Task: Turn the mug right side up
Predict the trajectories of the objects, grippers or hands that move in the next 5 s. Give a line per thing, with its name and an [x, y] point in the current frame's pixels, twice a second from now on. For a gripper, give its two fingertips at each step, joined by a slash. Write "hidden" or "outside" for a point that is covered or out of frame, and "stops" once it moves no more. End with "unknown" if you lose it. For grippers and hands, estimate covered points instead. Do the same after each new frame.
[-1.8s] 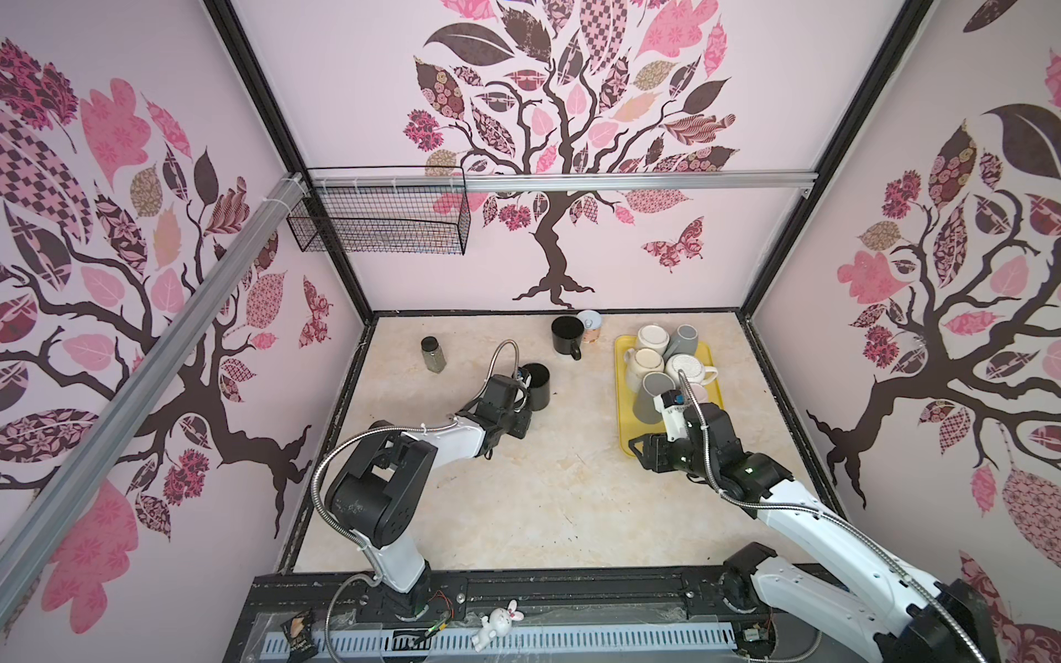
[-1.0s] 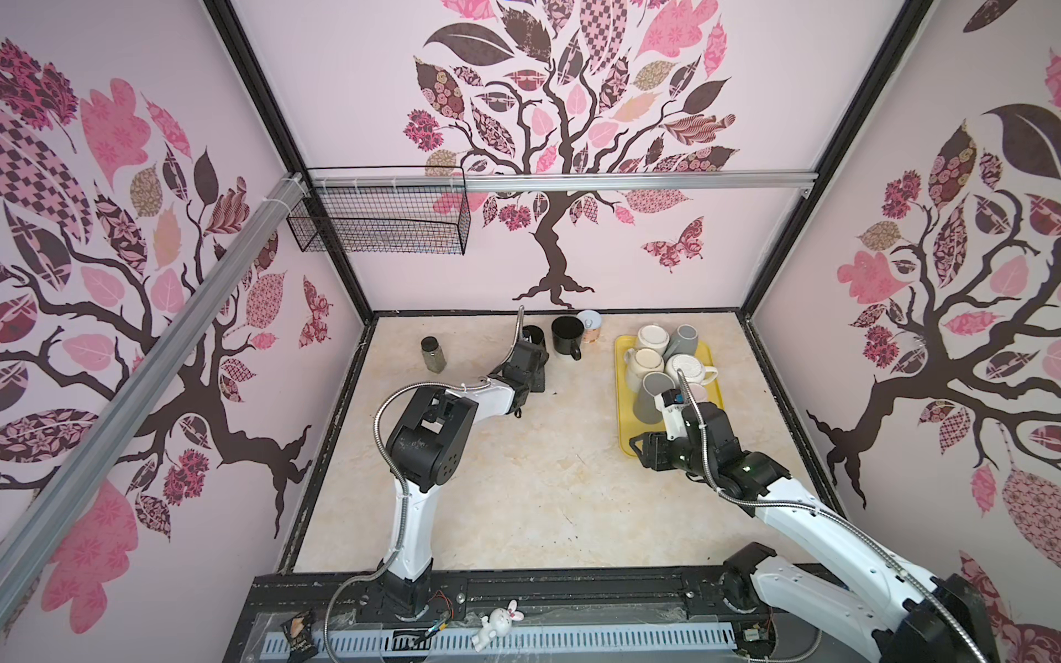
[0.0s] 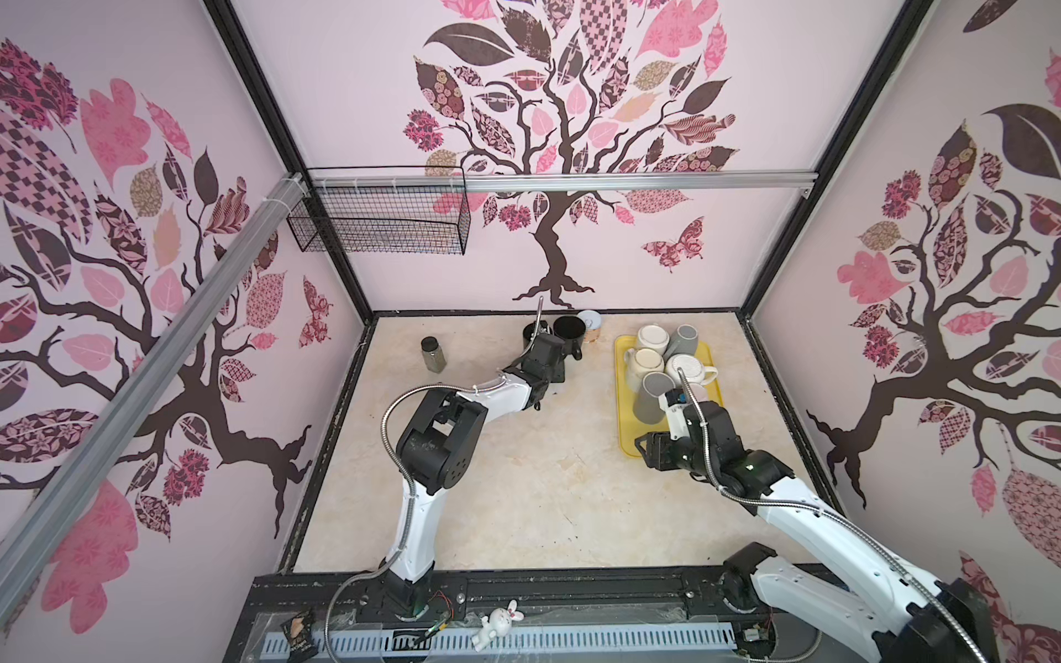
left gripper: [539, 355]/[552, 356] [544, 353]/[560, 358] [573, 365]/[587, 372] [592, 384]/[604, 392] [593, 401]/[603, 409] [611, 422]/[621, 431] [633, 432]/[643, 441] [641, 428]/[651, 437] [639, 427]/[649, 435] [633, 429]/[641, 437] [648, 448]/[660, 456]
right gripper: [633, 441]/[643, 456] [643, 398]/[649, 413] [652, 381]/[655, 394] [653, 377]/[656, 389] [647, 384]/[652, 396] [650, 365]/[655, 379] [646, 358]/[650, 371] [642, 369]/[647, 380] [643, 374]/[648, 385] stops

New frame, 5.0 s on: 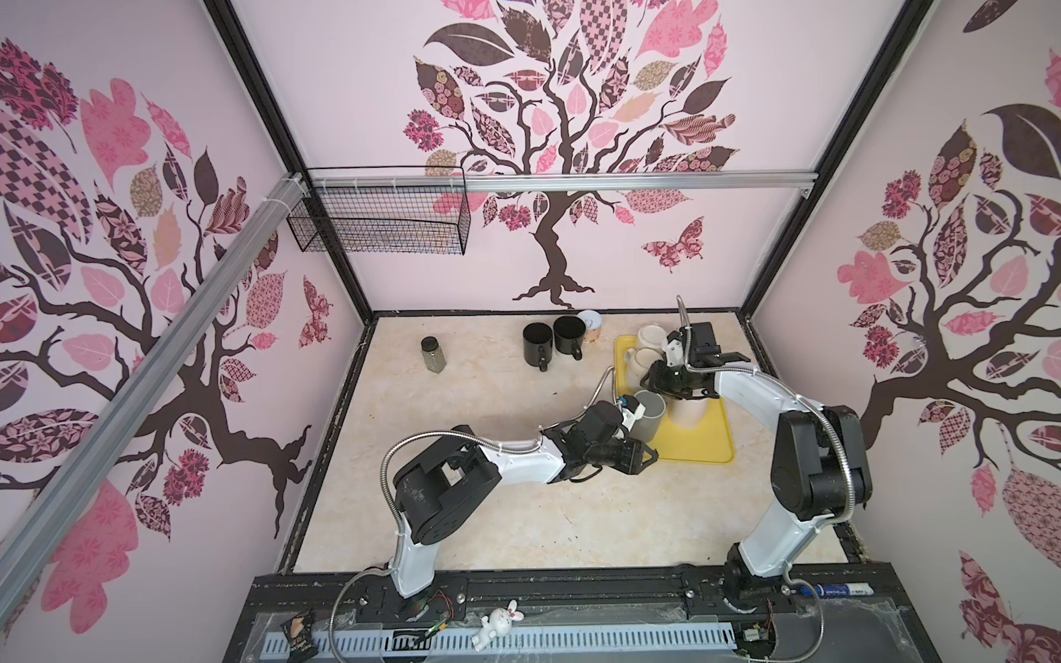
left gripper: [648, 448]/[660, 456] [638, 436]/[648, 445] [630, 427]/[638, 436] [630, 426]/[638, 435] [630, 422]/[638, 432] [629, 411]/[634, 423] [628, 398]/[632, 411] [644, 394]/[651, 405] [654, 391]/[664, 401] [653, 391]/[663, 401] [630, 387]/[639, 397]
right gripper: [642, 378]/[647, 390] [647, 383]/[652, 394] [653, 389]/[658, 400] [660, 400]/[664, 413] [662, 411]/[666, 424] [643, 419]/[649, 431] [623, 426]/[632, 436] [647, 434]/[655, 447] [661, 439]/[670, 454] [661, 437]/[669, 452] [656, 430]/[665, 447]

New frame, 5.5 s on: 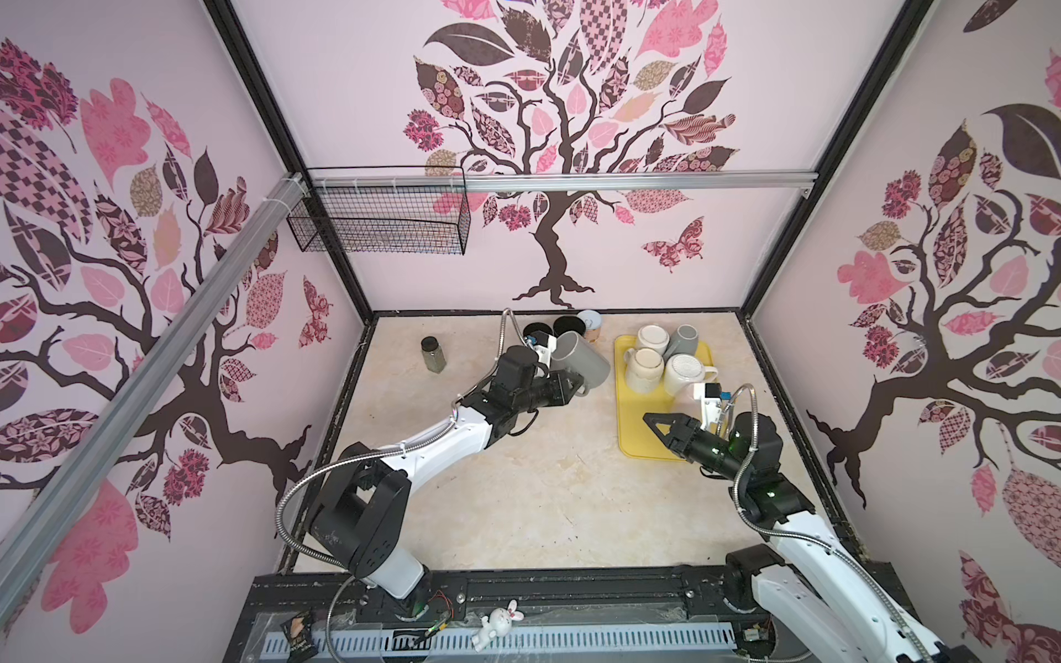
large gray mug: [580, 361] [594, 347] [606, 340] [607, 340] [598, 346] [580, 355] [551, 357] [522, 359] [509, 356] [505, 350] [504, 347]
left gripper: [575, 378]/[582, 386] [592, 362]/[596, 370] [603, 357]/[606, 365] [604, 357]/[605, 366] [583, 364]/[581, 376] [553, 373]/[547, 389] [522, 384]/[522, 394] [491, 395]/[497, 399] [480, 399]/[489, 402] stops
right gripper: [643, 416]/[658, 438] [620, 394]/[632, 420] [613, 375]/[619, 395] [606, 369]/[613, 382] [597, 369]/[605, 380] [583, 371]/[589, 381] [553, 370]/[559, 380] [523, 368]/[529, 378] [507, 365]/[513, 375] stops

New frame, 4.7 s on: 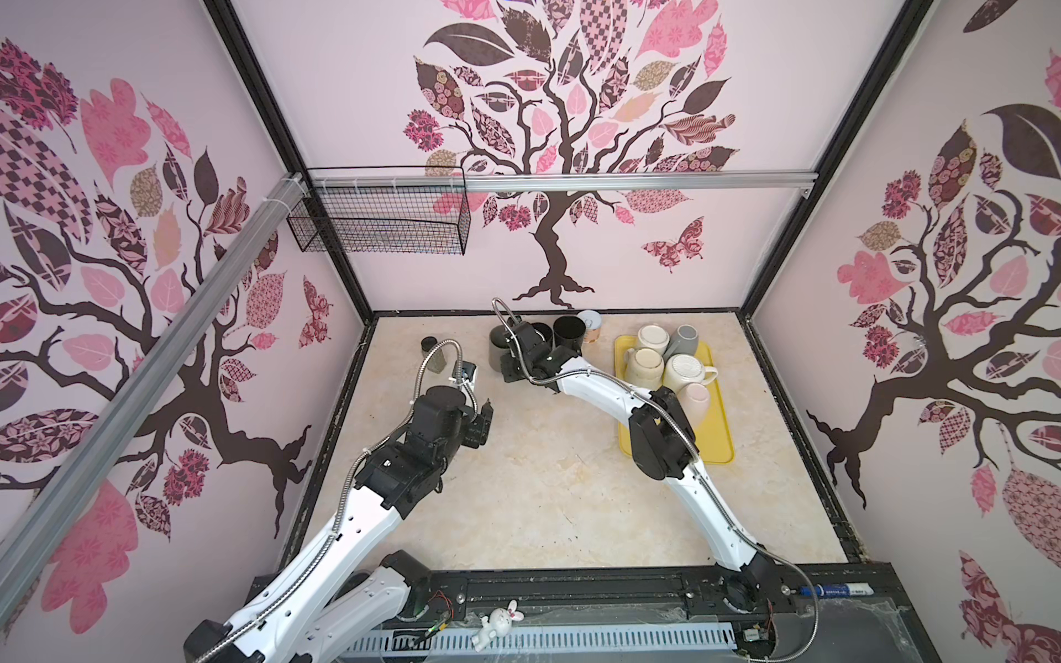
pale pink mug: [695, 401] [695, 401] [695, 401] [694, 401] [693, 402] [691, 404] [689, 406] [689, 414] [688, 421] stops
left gripper: [481, 399]/[491, 403] [481, 399]/[491, 403] [481, 399]/[491, 403] [487, 401]/[497, 405] [519, 411]/[528, 417] [550, 421]/[559, 428] [577, 431]/[586, 440] [587, 440]/[595, 450] [606, 447]/[614, 457] [660, 442]/[668, 454] [681, 429]/[686, 443]
right gripper: [504, 360]/[511, 370] [502, 356]/[511, 366] [503, 356]/[512, 367] [518, 357]/[525, 368] [586, 358]/[590, 371] [654, 360]/[654, 373] [706, 364]/[705, 377] [698, 380]/[700, 392] [692, 394]/[697, 404] [694, 397]/[698, 407] [690, 402]/[696, 413]

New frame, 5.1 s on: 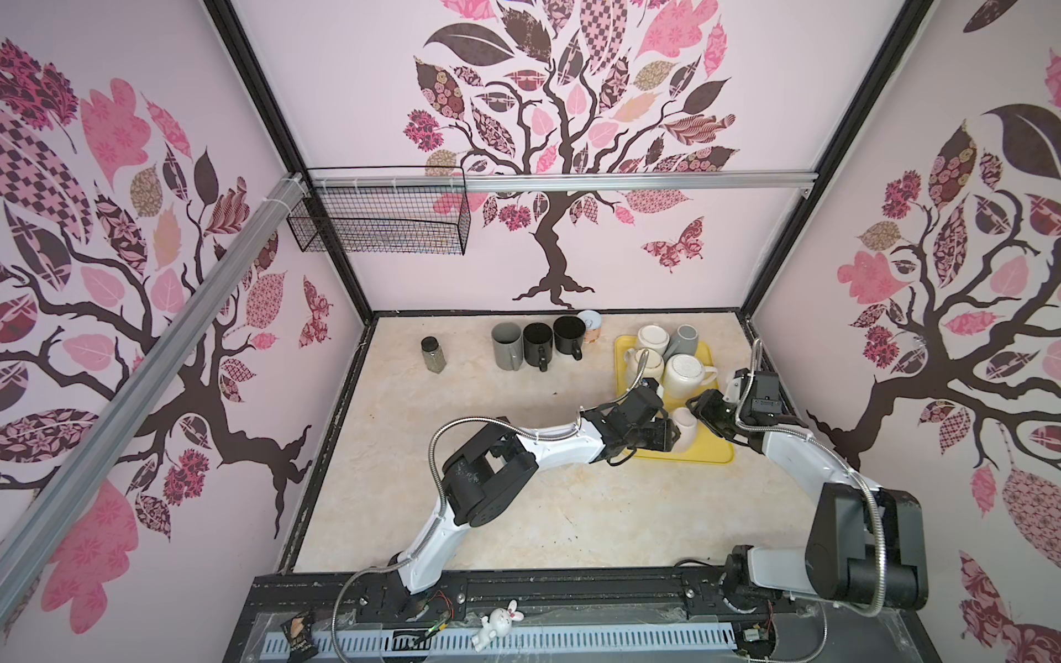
pale pink mug: [681, 428] [676, 424] [678, 421] [667, 419] [655, 410] [651, 412] [648, 413] hidden hidden hidden [639, 406]
left gripper: [675, 424]/[680, 438] [658, 408]/[661, 421] [695, 448]/[701, 459] [672, 427]/[678, 438] [653, 411]/[656, 424] [640, 409]/[643, 422] [644, 407]/[650, 419] [659, 403]/[667, 413] [659, 402]/[668, 412] [658, 401]/[666, 411] [643, 398]/[650, 409]
right gripper: [688, 403]/[695, 414] [695, 403]/[700, 416] [690, 403]/[695, 414] [679, 417]/[686, 429] [663, 431]/[673, 443] [651, 429]/[661, 441] [652, 428]/[661, 441] [662, 431]/[671, 443] stops

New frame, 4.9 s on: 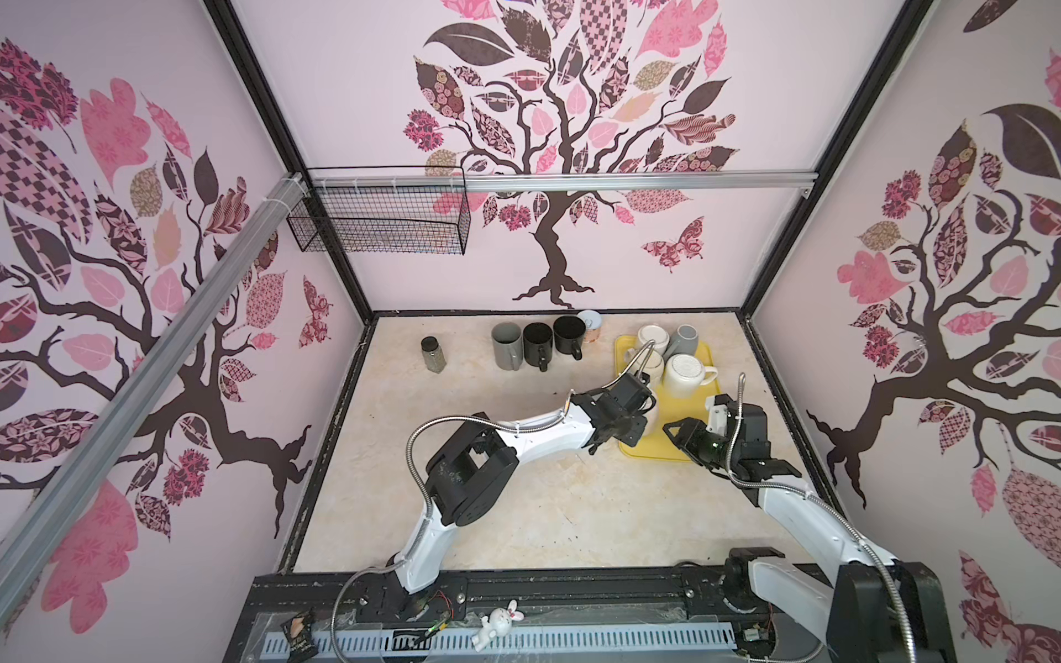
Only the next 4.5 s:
pale pink mug: [643, 411] [622, 388] [632, 385] [631, 372] [625, 369] [617, 364] [611, 367] [623, 377] [637, 382] [625, 391]
left gripper: [647, 399]/[653, 409] [630, 394]/[635, 406] [638, 396]/[643, 406] [642, 383]/[646, 392] [641, 377]/[644, 385] [636, 372]/[639, 381] [634, 371]/[635, 380] [634, 371]/[636, 380] [624, 370]/[628, 380] [599, 365]/[612, 381]
right gripper: [663, 426]/[671, 439] [660, 419]/[670, 434] [643, 429]/[653, 446] [637, 414]/[647, 439] [623, 406]/[636, 434] [622, 396]/[634, 422] [624, 395]/[635, 418] [636, 398]/[645, 415] [648, 397]/[658, 410] [638, 403]/[648, 413]

